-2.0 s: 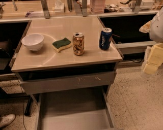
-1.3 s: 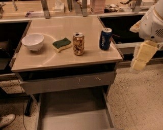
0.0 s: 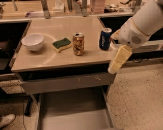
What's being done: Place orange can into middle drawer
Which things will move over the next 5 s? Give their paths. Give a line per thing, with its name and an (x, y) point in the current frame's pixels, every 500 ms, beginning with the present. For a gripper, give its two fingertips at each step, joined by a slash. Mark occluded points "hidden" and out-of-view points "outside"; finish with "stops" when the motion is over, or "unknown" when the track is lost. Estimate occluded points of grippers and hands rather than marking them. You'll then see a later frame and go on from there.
robot gripper: (111, 71)/(111, 37) (95, 65)/(96, 32) (91, 63)/(91, 31) (86, 59)/(91, 29) (82, 52)/(90, 26) (80, 48)/(89, 25) (78, 47)/(87, 25) (76, 48)/(84, 27) (75, 49)/(83, 28) (75, 50)/(82, 30) (74, 49)/(79, 33)

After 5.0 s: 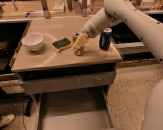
orange soda can: (78, 44) (78, 44) (81, 47) (84, 50) (88, 54) (90, 63) (90, 67) (85, 78) (79, 94) (78, 96) (75, 100)
robot gripper: (74, 49)/(79, 33) (73, 47)/(76, 37) (75, 48)/(78, 40) (78, 51)/(81, 43) (81, 55)/(84, 47) (83, 64)/(86, 55) (83, 67)/(86, 59) (77, 78)/(80, 71) (72, 94)/(75, 87) (71, 95)/(74, 89) (69, 99)/(72, 94)

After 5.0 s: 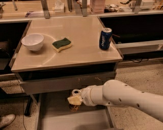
orange soda can: (75, 100) (73, 104) (73, 106) (69, 112) (70, 113) (72, 111) (74, 109) (77, 107) (79, 105) (79, 106) (78, 107)
robot gripper: (69, 99)/(72, 94) (67, 103)/(71, 98) (67, 104)/(72, 99) (64, 110)/(69, 105) (65, 111)/(70, 106) (67, 109)/(74, 105) (70, 107)/(77, 104) (72, 104)/(81, 102) (75, 102)/(84, 100) (74, 103)/(83, 101) (73, 104)/(82, 102)

